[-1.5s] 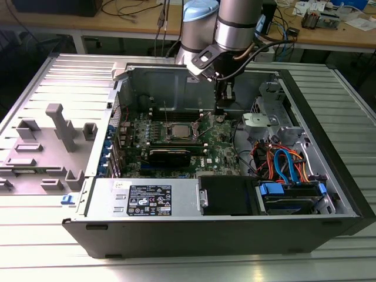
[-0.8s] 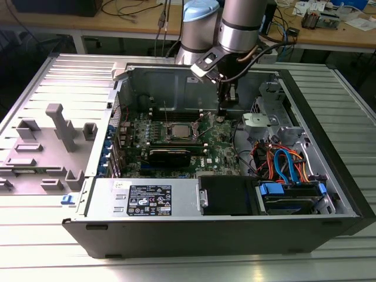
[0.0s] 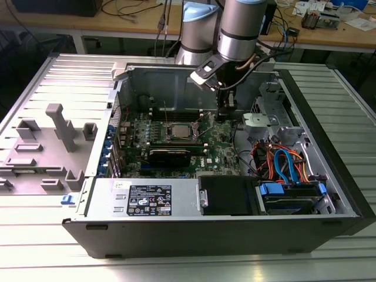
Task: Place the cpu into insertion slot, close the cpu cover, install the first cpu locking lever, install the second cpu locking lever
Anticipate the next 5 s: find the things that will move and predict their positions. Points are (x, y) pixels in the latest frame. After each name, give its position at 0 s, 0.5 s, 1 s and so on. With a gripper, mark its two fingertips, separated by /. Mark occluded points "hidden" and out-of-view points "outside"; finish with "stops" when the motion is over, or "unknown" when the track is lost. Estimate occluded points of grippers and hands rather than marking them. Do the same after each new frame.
gripper: (220, 119)/(220, 119) (218, 120)/(218, 120) (217, 120)/(217, 120) (217, 120)/(217, 120) (215, 120)/(215, 120) (213, 120)/(213, 120) (211, 120)/(211, 120) stops

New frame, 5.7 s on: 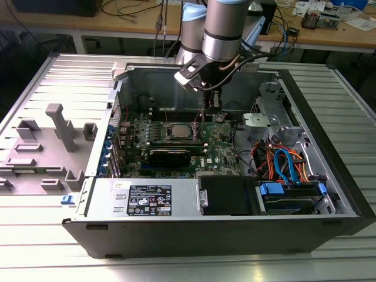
metal CPU socket cover: (198, 123) (197, 123) (197, 122) (196, 122) (195, 122) (189, 126) (181, 130) stops
gripper: (207, 120)/(207, 120) (207, 120)/(206, 120) (205, 120)/(205, 120) (204, 120)/(204, 120) (202, 120)/(202, 120) (200, 120)/(200, 120) (199, 120)/(199, 120) (199, 120)/(199, 120) (199, 120)/(199, 120) (197, 120)/(197, 120) (193, 120)/(193, 120)

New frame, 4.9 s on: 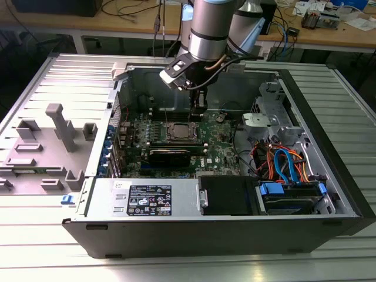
gripper: (194, 120)/(194, 120) (190, 120)/(190, 120) (186, 121)/(186, 121) (182, 124)/(182, 123) (179, 126)/(179, 125) (177, 127)/(177, 127) (173, 130)/(173, 130) (175, 130)/(175, 129) (179, 130)/(179, 130) (183, 130)/(182, 130) (183, 130)/(183, 130)

